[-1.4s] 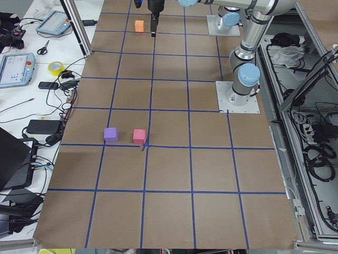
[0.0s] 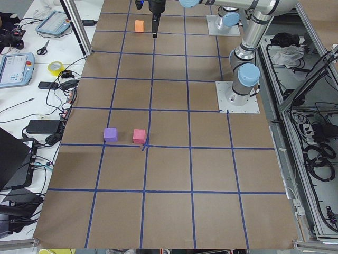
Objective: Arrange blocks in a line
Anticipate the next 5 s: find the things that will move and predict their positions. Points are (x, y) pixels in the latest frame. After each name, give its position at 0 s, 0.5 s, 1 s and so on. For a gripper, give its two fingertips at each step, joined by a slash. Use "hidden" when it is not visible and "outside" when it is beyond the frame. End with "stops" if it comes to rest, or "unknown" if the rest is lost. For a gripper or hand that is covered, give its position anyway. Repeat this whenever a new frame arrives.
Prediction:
orange block: (139, 26) (139, 26) (139, 26) (139, 26) (139, 26) (138, 29) (136, 36) (135, 43) (136, 49) (137, 51) (137, 52)
left gripper: outside outside outside (137, 27)/(138, 22) (138, 28)/(139, 24) (138, 32)/(138, 27) (136, 39)/(136, 34) (135, 46)/(135, 41) (136, 52)/(136, 46) (137, 55)/(137, 49) (137, 55)/(137, 50)

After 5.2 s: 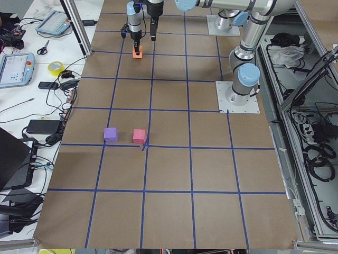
left gripper: (137, 55)/(137, 50) (137, 56)/(137, 50) (137, 56)/(137, 50) (134, 34)/(135, 27) outside outside outside outside outside outside outside
right gripper: (153, 40)/(155, 32) (153, 40)/(155, 32) (154, 40)/(155, 32) (148, 44)/(139, 40) (142, 47)/(134, 42) (137, 49)/(136, 41) (136, 51)/(136, 43) (136, 54)/(137, 46) (137, 57)/(137, 49) (137, 57)/(137, 50) (136, 58)/(137, 53)

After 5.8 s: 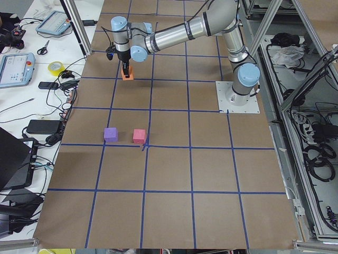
orange block: (127, 73) (126, 91) (124, 108) (123, 126) (123, 129) (123, 132) (124, 134) stops
right gripper: (127, 77)/(126, 70) (125, 95)/(125, 88) (123, 114)/(123, 106) (120, 132)/(122, 123) (120, 135)/(122, 126) (120, 137)/(122, 128) (120, 139)/(123, 131) (120, 141)/(123, 133) (120, 142)/(123, 133) (121, 141)/(123, 132) (122, 141)/(123, 130)

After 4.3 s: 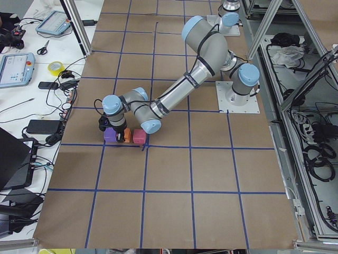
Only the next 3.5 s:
right gripper: (120, 142)/(123, 133) (121, 141)/(123, 131) (122, 140)/(123, 129) (127, 123)/(128, 112) (136, 90)/(136, 81) (146, 58)/(145, 50) (152, 40)/(152, 32) (157, 36)/(158, 28)

